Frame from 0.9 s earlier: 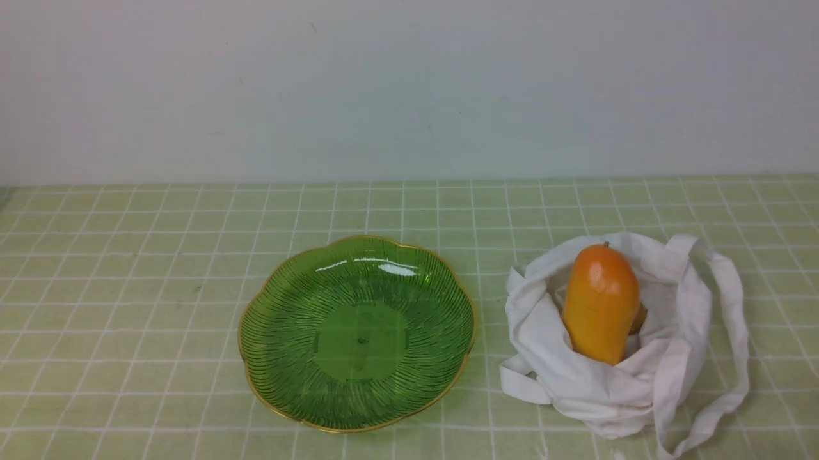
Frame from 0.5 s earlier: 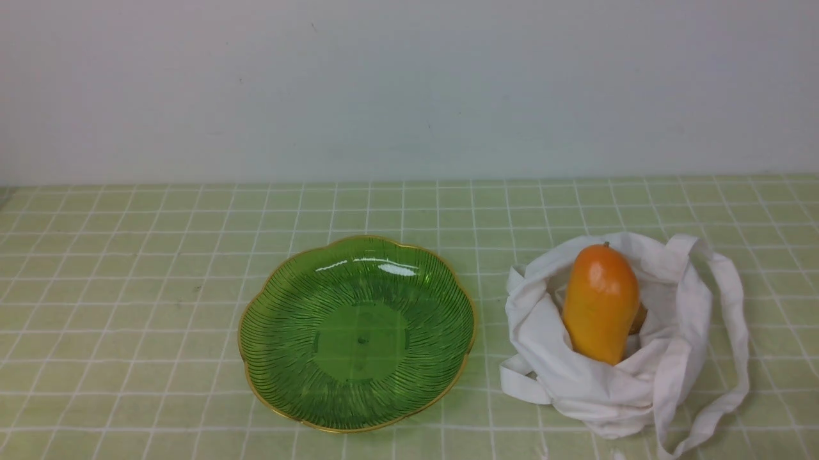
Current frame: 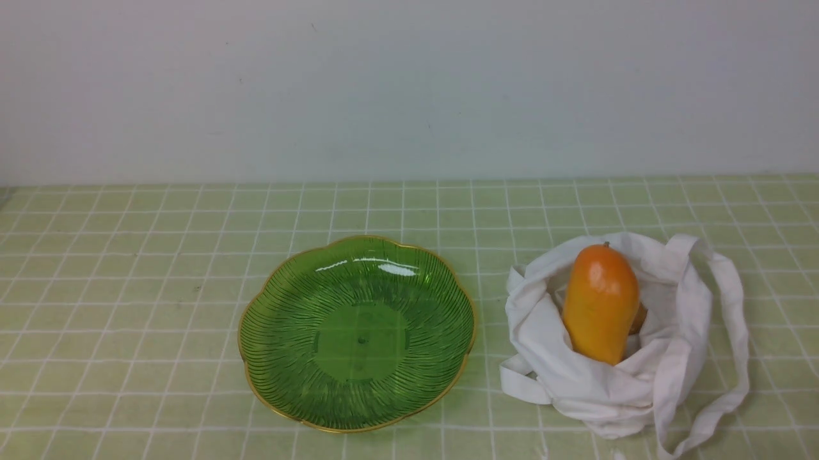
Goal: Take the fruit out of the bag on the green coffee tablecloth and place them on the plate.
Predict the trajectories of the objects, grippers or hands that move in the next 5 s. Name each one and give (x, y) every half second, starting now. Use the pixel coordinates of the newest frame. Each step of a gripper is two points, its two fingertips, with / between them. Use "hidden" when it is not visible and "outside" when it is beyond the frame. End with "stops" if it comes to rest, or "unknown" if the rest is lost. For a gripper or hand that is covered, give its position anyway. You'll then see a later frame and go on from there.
orange mango: (600, 305) (600, 305) (600, 305) (600, 305) (600, 305) (600, 305) (588, 207) (477, 253) (343, 340) (338, 312) (346, 322)
robot's right gripper: outside outside outside (749, 236)/(757, 236) (639, 234)/(695, 236) (568, 277)/(622, 268) (587, 199)/(633, 189) (352, 241)/(396, 225) (314, 300)/(365, 285) (371, 187)/(402, 170) outside

